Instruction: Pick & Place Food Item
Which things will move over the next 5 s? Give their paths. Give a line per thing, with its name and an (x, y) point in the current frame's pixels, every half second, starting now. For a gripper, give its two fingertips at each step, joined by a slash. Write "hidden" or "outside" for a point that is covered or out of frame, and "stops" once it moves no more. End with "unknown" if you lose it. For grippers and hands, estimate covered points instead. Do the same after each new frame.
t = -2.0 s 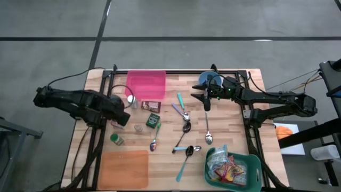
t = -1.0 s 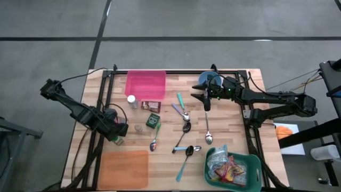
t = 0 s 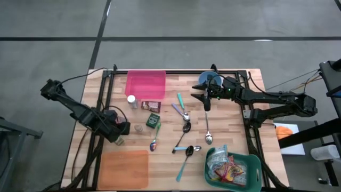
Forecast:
robot's left gripper: (120, 132)/(123, 132) (109, 133)/(123, 132) (109, 137)/(123, 140) (112, 134)/(123, 140) (112, 135)/(122, 143) (112, 136)/(120, 143) (113, 137)/(118, 141) (114, 137)/(119, 142) (112, 136)/(118, 141) (108, 147)/(116, 148) (103, 161)/(112, 161)

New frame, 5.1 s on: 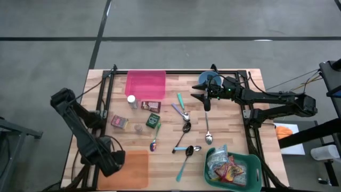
robot's left gripper: (103, 161)/(111, 161) (102, 161)/(111, 160) (104, 161)/(113, 160) (105, 161)/(114, 160) (104, 162)/(115, 160) (102, 161)/(117, 160) (108, 143)/(121, 143) (120, 123)/(133, 127) (130, 119)/(140, 126) (133, 120)/(143, 128) (133, 122)/(142, 130)

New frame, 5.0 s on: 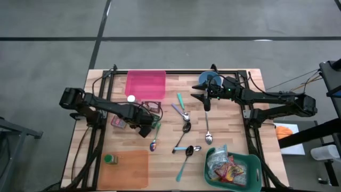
robot's left gripper: (133, 122)/(142, 130) (135, 124)/(141, 129) (136, 125)/(140, 129) (135, 125)/(140, 128) (134, 128)/(140, 131) (124, 146)/(131, 148) (119, 161)/(126, 161) (114, 175)/(122, 174) (110, 179)/(117, 178) stops

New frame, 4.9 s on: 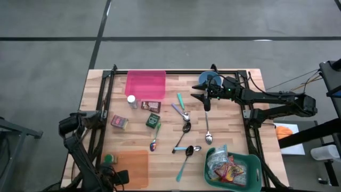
robot's left gripper: (109, 181)/(116, 179) (109, 182)/(117, 180) (109, 182)/(120, 180) (107, 183)/(120, 179) (112, 162)/(125, 162) (123, 131)/(135, 135) (133, 105)/(145, 109) (147, 99)/(157, 104) (154, 103)/(163, 108) (154, 103)/(163, 108) (153, 105)/(160, 109)

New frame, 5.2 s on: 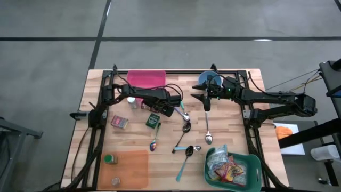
brown food box: (151, 107) (149, 106) (146, 105) (144, 105) (141, 106) (140, 106) (141, 106) (141, 107) hidden (141, 107) (141, 107)
white-capped bottle: (133, 102) (133, 102) (130, 101) (128, 101) (125, 101) stops
robot's left gripper: (153, 105)/(160, 109) (154, 106)/(157, 108) (154, 107)/(154, 107) (151, 107)/(151, 107) (146, 111)/(146, 111) (145, 111)/(145, 111) (147, 111)/(147, 111) (143, 109)/(147, 111) (146, 113)/(150, 112) (142, 116)/(146, 113) (141, 116)/(144, 113)

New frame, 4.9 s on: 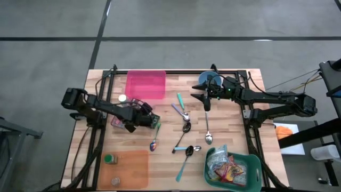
brown food box: (141, 107) (141, 107) (141, 107) (141, 107) (141, 107) (141, 107) (142, 105) (144, 105) (145, 107) (144, 114) (140, 127)
robot's left gripper: (141, 117)/(144, 113) (142, 113)/(145, 110) (142, 112)/(146, 109) (143, 110)/(144, 109) (144, 108)/(144, 108) (145, 107)/(145, 107) (148, 105)/(148, 105) (152, 106)/(152, 106) (150, 113)/(150, 113) (145, 123)/(145, 123) (136, 136)/(136, 136)

